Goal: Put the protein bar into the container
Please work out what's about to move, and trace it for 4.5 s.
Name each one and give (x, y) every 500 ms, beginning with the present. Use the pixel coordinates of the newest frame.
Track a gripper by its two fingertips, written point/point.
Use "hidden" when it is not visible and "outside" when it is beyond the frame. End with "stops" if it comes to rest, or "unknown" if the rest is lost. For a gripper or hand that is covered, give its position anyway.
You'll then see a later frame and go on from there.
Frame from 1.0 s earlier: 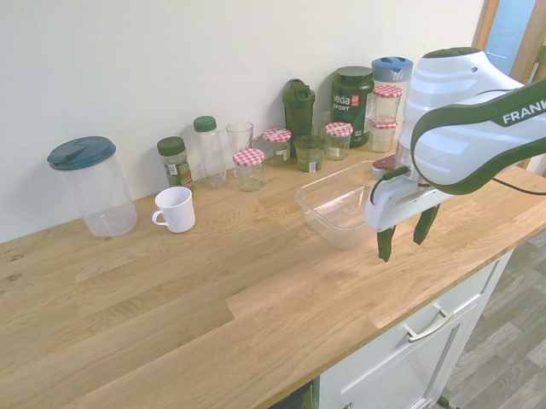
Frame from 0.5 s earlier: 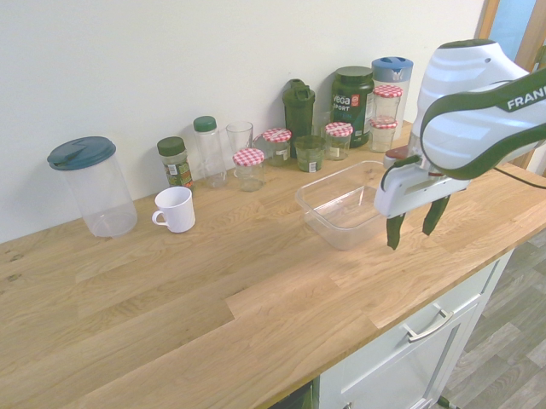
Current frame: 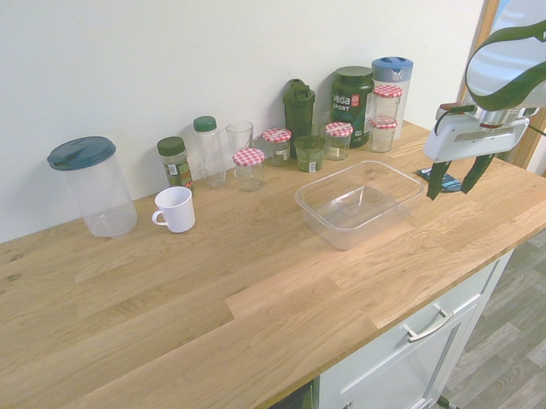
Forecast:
blue protein bar: (441, 180) (441, 180) (441, 180) (441, 180) (441, 180) (441, 180) (441, 180) (429, 178) (410, 173) (391, 169)
robot gripper: (432, 199)/(464, 192) (432, 183)/(462, 178) (432, 167)/(459, 164) (428, 177)/(454, 171) (424, 181)/(449, 174) (423, 181)/(447, 174) (427, 181)/(445, 175) (417, 178)/(433, 173) (398, 175)/(414, 168) (378, 171)/(395, 163)

